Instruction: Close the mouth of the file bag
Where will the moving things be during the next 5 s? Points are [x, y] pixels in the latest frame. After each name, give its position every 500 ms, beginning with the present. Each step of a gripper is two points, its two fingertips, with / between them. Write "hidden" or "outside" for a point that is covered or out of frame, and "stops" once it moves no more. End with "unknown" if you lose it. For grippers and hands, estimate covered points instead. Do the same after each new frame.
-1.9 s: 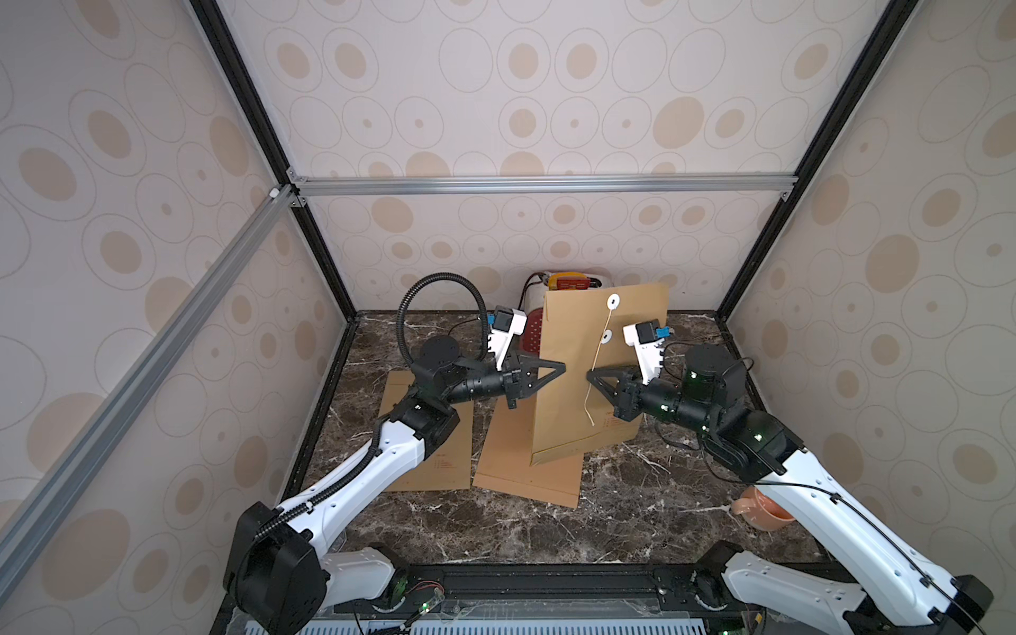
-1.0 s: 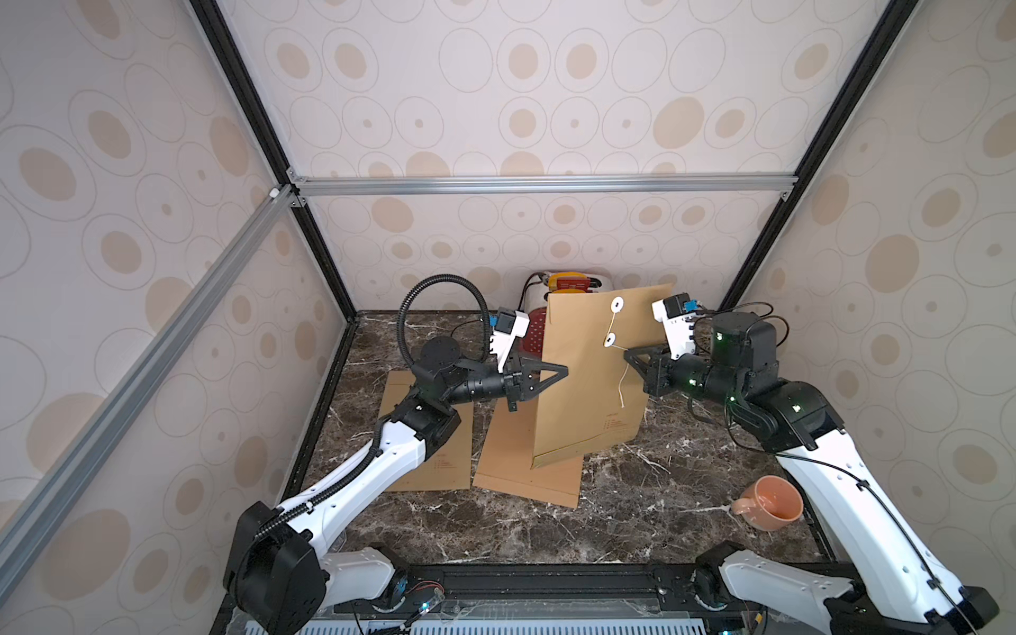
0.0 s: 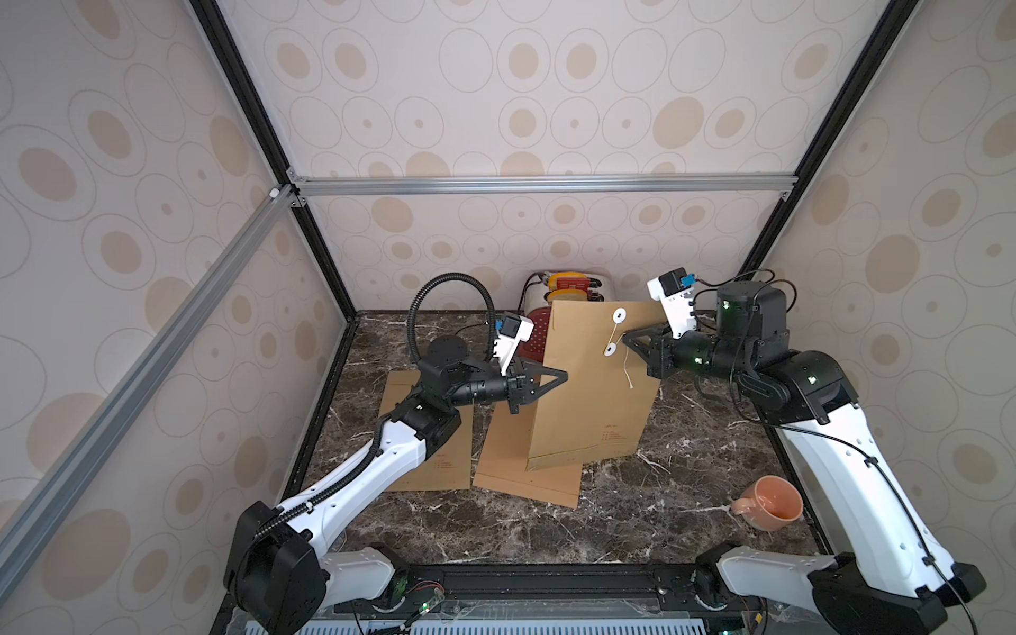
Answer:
brown file bag with string: [599, 379] [599, 378] [600, 376] [598, 378] [595, 380] [595, 383] [594, 391] [596, 400] [596, 403] [595, 409] [596, 412]
robot's right gripper: [625, 337]/[625, 337] [618, 337]/[619, 337] [609, 342]/[609, 342] [601, 352]/[601, 352] [602, 360]/[602, 360] [603, 364]/[603, 364] [601, 370]/[602, 370] [604, 374]/[605, 374] [607, 378]/[607, 378] [611, 381]/[611, 381] [614, 384]/[614, 384]

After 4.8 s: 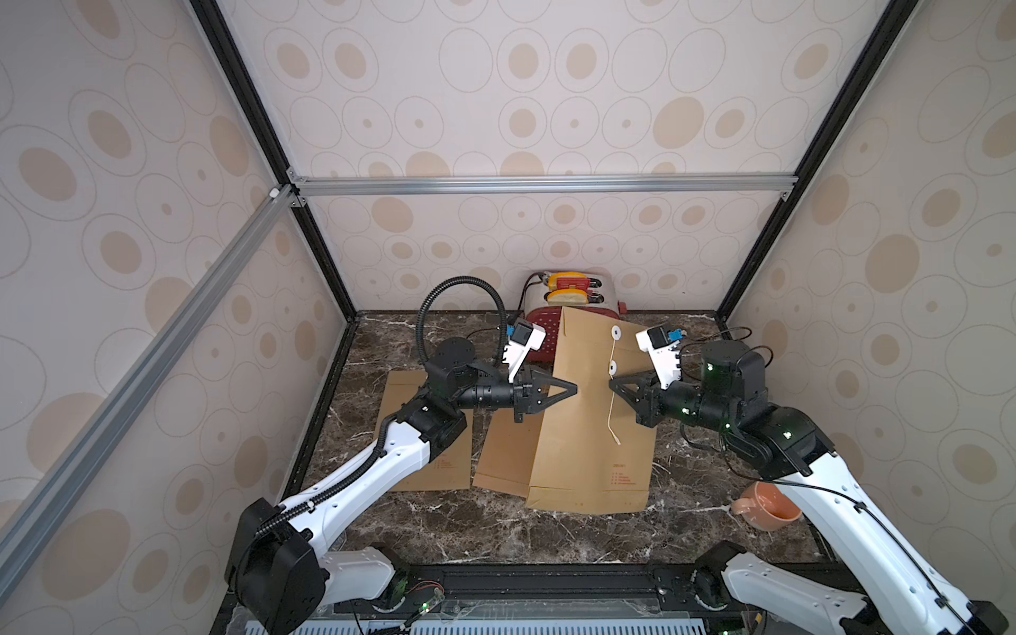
brown file bag with string: [595, 413] [598, 411] [600, 409] [603, 405] [606, 396] [609, 389] [606, 395] stops
robot's right gripper: [611, 384]/[612, 384] [620, 385]/[620, 385] [626, 377]/[626, 377] [631, 370]/[631, 370] [633, 361]/[634, 361] [642, 355]/[643, 354] [639, 345]/[640, 344] [645, 392]/[655, 379] [632, 395]/[642, 378] [629, 393]/[637, 382] [626, 389]/[630, 383]

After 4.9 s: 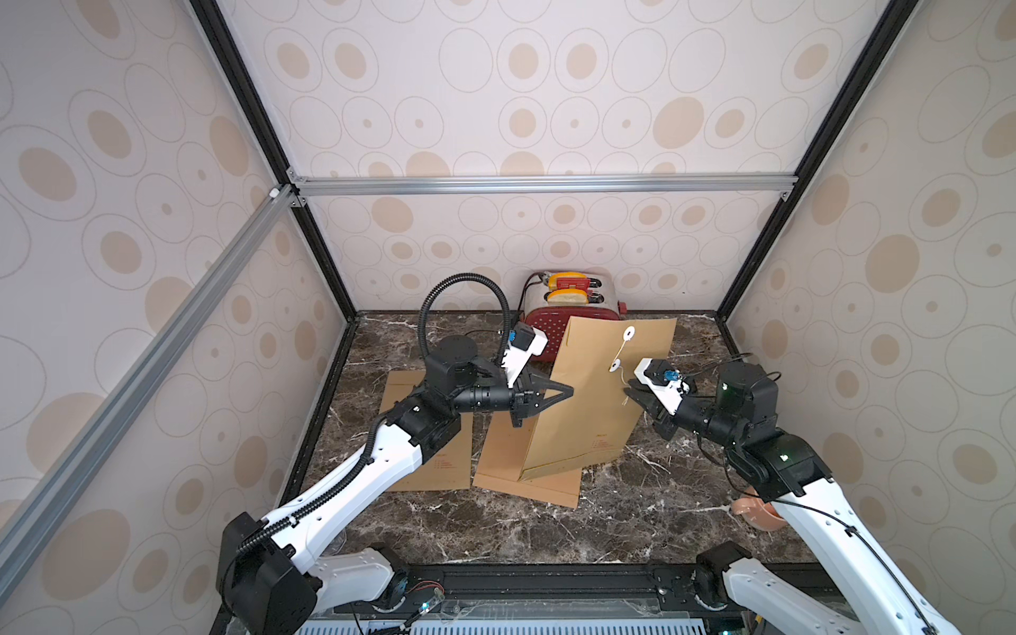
robot's right gripper: [626, 389]/[630, 383] [622, 387]/[627, 378] [624, 383]/[629, 375] [623, 380]/[623, 380] [634, 365]/[634, 364] [645, 343]/[645, 343] [639, 341]/[640, 341] [617, 340]/[617, 340] [609, 364]/[609, 364] [612, 385]/[613, 385] [615, 374]/[615, 374]

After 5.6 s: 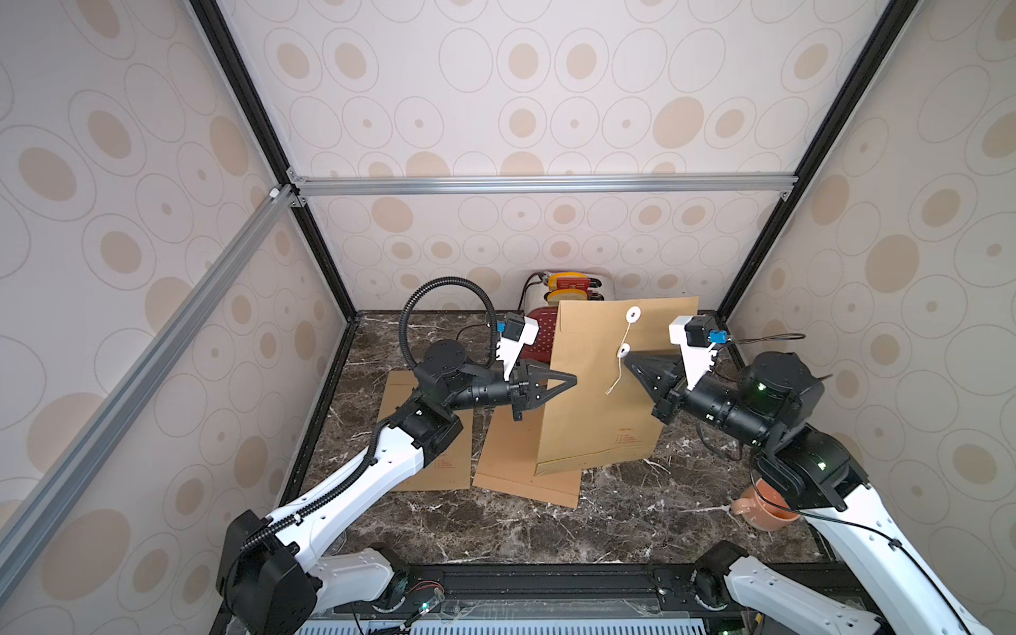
brown file bag with string: [611, 383] [611, 383] [606, 381] [606, 383] [610, 383] [605, 387] [612, 421] [627, 448] [647, 451] [656, 446] [656, 446]
robot's left gripper: [575, 378]/[575, 379] [575, 378]/[575, 380] [575, 379]/[575, 381] [575, 380]/[575, 381] [575, 380]/[575, 381] [574, 380]/[574, 381] [584, 387]/[585, 387] [595, 426]/[596, 426] [611, 428]/[615, 427] [602, 423]/[634, 417] [524, 357]/[568, 372]
robot's right gripper: [627, 359]/[627, 358] [622, 355]/[624, 353] [611, 355]/[611, 354] [609, 365]/[609, 364] [621, 368]/[622, 368] [654, 398]/[667, 392] [681, 405]/[706, 404] [668, 428]/[690, 433] [660, 434]/[680, 440] [659, 435]/[684, 443] [680, 397]/[722, 399]

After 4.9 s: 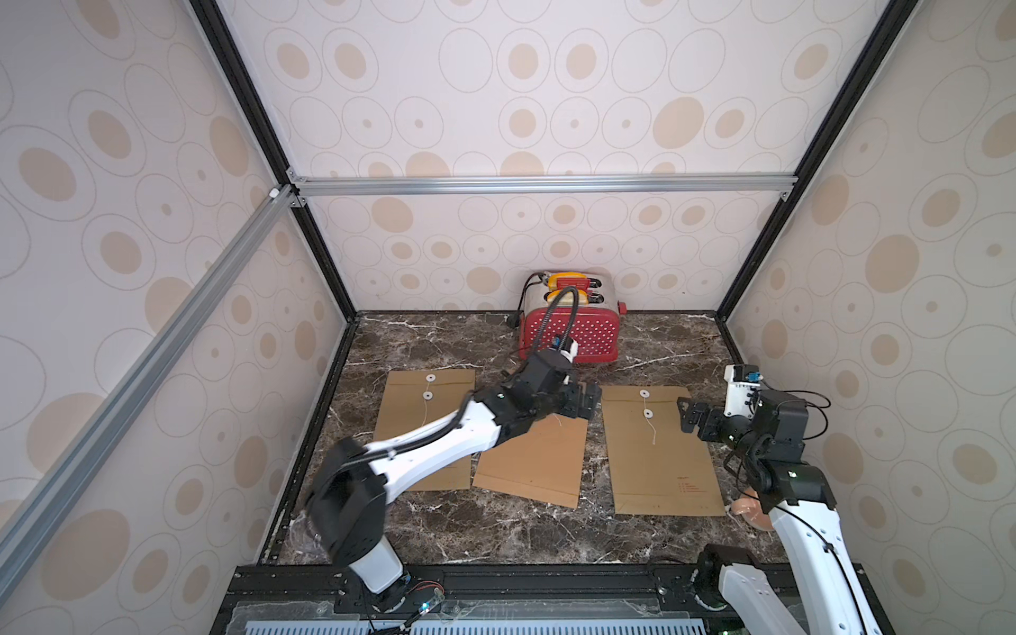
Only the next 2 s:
robot's left gripper: [557, 381]/[598, 391] [418, 409]/[456, 422] [375, 400]/[416, 399] stops
robot's right gripper: [680, 400]/[721, 405] [670, 420]/[709, 420] [664, 399]/[703, 397] stops

